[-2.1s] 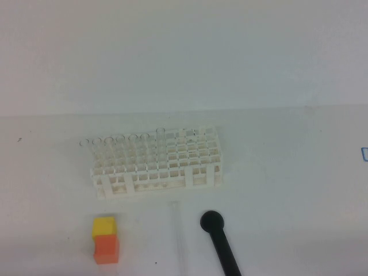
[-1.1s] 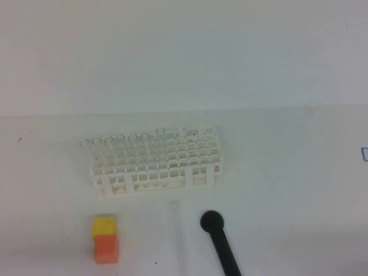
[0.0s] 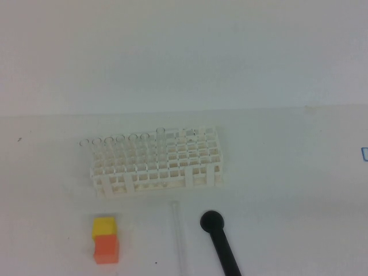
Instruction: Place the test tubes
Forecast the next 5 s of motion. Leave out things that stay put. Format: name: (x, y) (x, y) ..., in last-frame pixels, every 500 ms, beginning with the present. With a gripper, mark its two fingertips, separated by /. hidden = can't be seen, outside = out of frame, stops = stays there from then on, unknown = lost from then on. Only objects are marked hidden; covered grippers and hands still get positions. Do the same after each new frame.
left gripper: outside (103, 231)/(108, 236) (155, 225)/(159, 231) (169, 218)/(173, 223) (167, 224)/(186, 228) (165, 234)/(190, 236) (167, 230)/(195, 231) (166, 237)/(194, 239) (165, 242)/(189, 243) (170, 246)/(184, 246) (174, 247)/(182, 247)

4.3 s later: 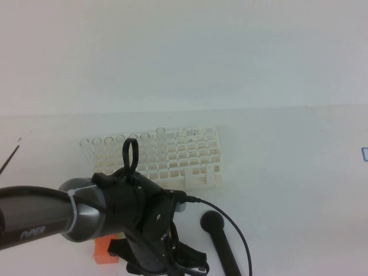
clear glass test tube: (179, 241) (178, 241) (176, 210) (134, 108) (123, 141) (114, 166) (112, 164) (112, 164) (112, 164) (112, 164) (124, 147)
left gripper: (168, 245)/(185, 245) (172, 247)/(183, 247) (167, 227)/(177, 229) (119, 150)/(136, 156) (123, 180)/(141, 190) (125, 203)/(144, 217) (123, 201)/(142, 215) (123, 201)/(142, 215) (123, 201)/(142, 215) (123, 201)/(142, 215) (120, 201)/(141, 216)
right gripper: outside outside outside outside outside outside (163, 153)/(175, 118) (118, 142)/(133, 108) (74, 131)/(90, 98) (71, 135)/(82, 111) (86, 115)/(96, 98)

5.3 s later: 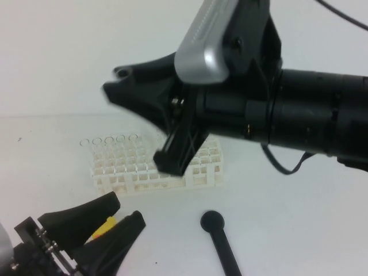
clear glass test tube: (142, 122) (160, 108) (172, 101) (179, 99) (175, 102) (173, 109) (171, 115) (168, 122) (166, 129) (166, 132) (167, 132)
left gripper: (116, 199)/(141, 217) (101, 202)/(112, 212) outside outside outside outside outside outside outside outside outside
right gripper: (106, 92)/(116, 76) (124, 77)/(135, 62) (137, 66)/(149, 51) (148, 59)/(161, 47) (152, 59)/(165, 50) (156, 66)/(169, 61) (155, 78)/(168, 73) (154, 89)/(167, 85) (153, 98)/(165, 94) (153, 103)/(165, 98) (154, 103)/(166, 99)

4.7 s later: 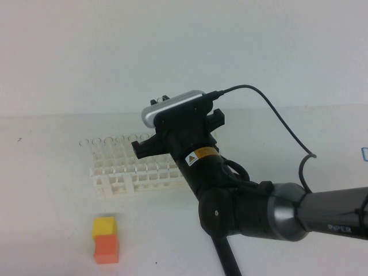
clear glass test tube: (166, 132) (167, 133) (169, 138) (171, 143) (171, 147) (171, 151) (172, 153) (173, 155) (171, 156) stops
right gripper: (153, 102)/(166, 98) (155, 103)/(167, 99) (158, 110)/(170, 106) (159, 116)/(171, 112) (160, 121)/(172, 117) (160, 126)/(172, 122) (160, 129)/(172, 125) (160, 137)/(181, 131) (157, 138)/(184, 131) (164, 132)/(184, 127) (177, 133)/(188, 130)

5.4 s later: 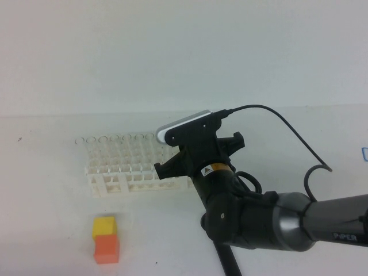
clear glass test tube: (169, 158) (167, 160) (164, 161) stops
right gripper: (181, 140)/(189, 138) outside outside outside (217, 1)/(228, 0) outside outside outside outside outside outside

